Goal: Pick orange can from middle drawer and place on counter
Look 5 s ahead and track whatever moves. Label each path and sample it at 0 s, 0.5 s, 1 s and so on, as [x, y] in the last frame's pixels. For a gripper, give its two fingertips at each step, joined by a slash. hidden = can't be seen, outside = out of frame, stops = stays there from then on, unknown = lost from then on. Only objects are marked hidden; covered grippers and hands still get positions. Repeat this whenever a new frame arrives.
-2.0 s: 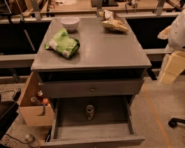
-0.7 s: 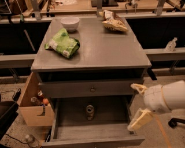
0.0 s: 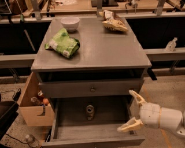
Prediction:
white robot gripper with yellow fingers: [118, 130]/[129, 91] [120, 133]/[133, 94] [118, 135]/[130, 98] [111, 136]/[125, 102] [102, 135]/[115, 104] [93, 134]/[106, 103] [88, 130]/[98, 101] [89, 128]/[99, 100] [92, 125]/[102, 97] [94, 122]/[104, 95] [94, 121]/[102, 95]

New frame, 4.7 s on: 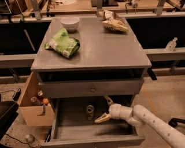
orange can: [90, 112] [90, 112] [90, 112] [90, 112] [90, 112] [90, 112] [90, 112] [90, 113] [96, 113] [107, 111] [123, 106]
white robot gripper with yellow fingers: [95, 121]/[104, 95] [93, 121]/[101, 95] [91, 121]/[99, 96] [89, 122]/[96, 97] [87, 120]/[92, 100] [86, 117]/[90, 104] [85, 116]/[89, 106] [86, 116]/[89, 106] [91, 115]/[95, 106] [101, 112]/[106, 103] [116, 106]/[123, 98]

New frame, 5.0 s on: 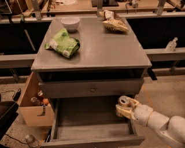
orange can: [123, 106] [127, 98] [132, 89] [140, 78] [152, 64] [158, 45] [154, 34] [145, 29] [139, 33] [135, 36] [133, 37]
white robot gripper with yellow fingers: [116, 106]/[123, 98] [120, 97]/[127, 89] [124, 88]/[132, 80] [131, 77]/[141, 69] [143, 63]/[154, 54] [149, 45]/[160, 36] [146, 33]/[157, 25] [138, 28]/[147, 21] [132, 32]/[141, 25] [128, 36]/[137, 30] [127, 38]/[135, 32]

